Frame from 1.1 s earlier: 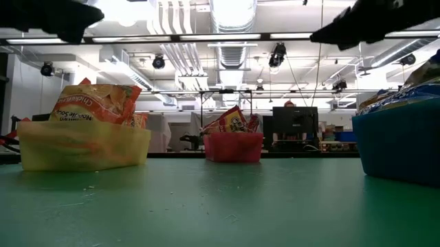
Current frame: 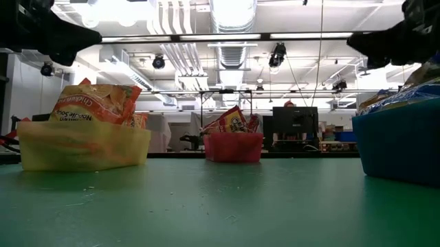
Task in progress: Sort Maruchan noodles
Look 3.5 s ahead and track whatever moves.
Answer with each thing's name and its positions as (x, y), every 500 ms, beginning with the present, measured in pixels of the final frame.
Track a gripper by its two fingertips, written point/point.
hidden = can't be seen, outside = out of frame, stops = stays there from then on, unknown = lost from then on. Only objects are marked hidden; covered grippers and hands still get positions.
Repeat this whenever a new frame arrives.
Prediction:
robot's right gripper: (346, 49)/(344, 50) (348, 69)/(346, 69) stops

